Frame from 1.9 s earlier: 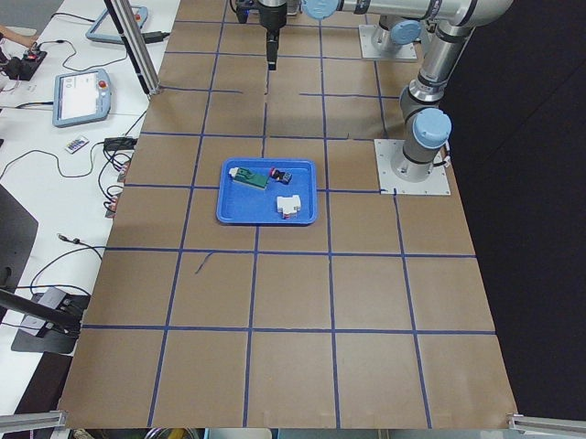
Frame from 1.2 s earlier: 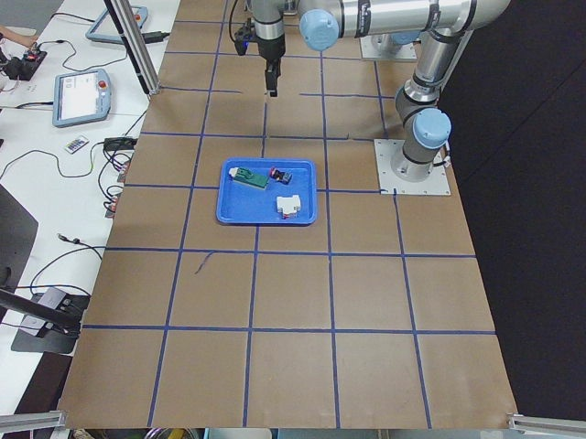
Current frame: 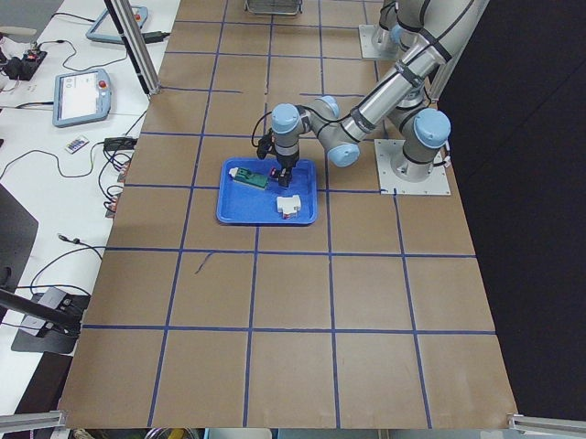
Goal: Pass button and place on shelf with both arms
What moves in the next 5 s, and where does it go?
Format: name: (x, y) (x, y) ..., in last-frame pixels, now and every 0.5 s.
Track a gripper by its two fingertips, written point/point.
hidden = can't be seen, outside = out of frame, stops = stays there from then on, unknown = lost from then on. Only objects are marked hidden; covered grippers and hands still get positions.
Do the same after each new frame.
red and black push button: (280, 175) (280, 174) (279, 143) (278, 93) (278, 54) (283, 32) (285, 27) (285, 25) (285, 22) stops
black two-finger gripper: (283, 186)/(285, 174) (282, 180)/(284, 173) (281, 148)/(282, 142) (280, 98)/(278, 93) (282, 58)/(278, 54) (288, 34)/(283, 32) (289, 28)/(284, 27) (289, 26)/(284, 25) (289, 23)/(284, 22) stops

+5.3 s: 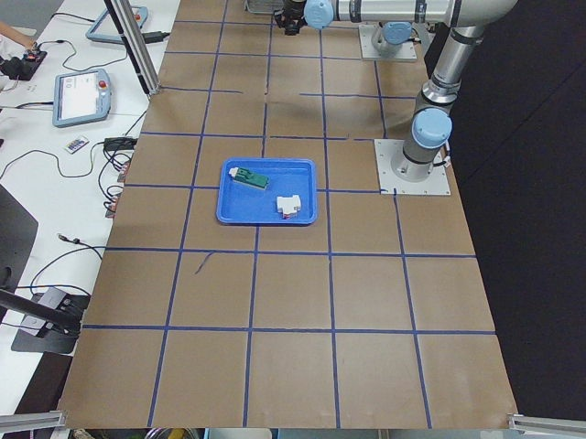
black two-finger gripper: (290, 18)/(285, 17) (291, 17)/(285, 16) (291, 16)/(285, 15) (292, 15)/(285, 15) (296, 15)/(281, 15) (300, 15)/(277, 15) (284, 48)/(270, 45) (268, 82)/(263, 75) (271, 81)/(270, 74) (276, 75)/(275, 69) (278, 71)/(277, 65)

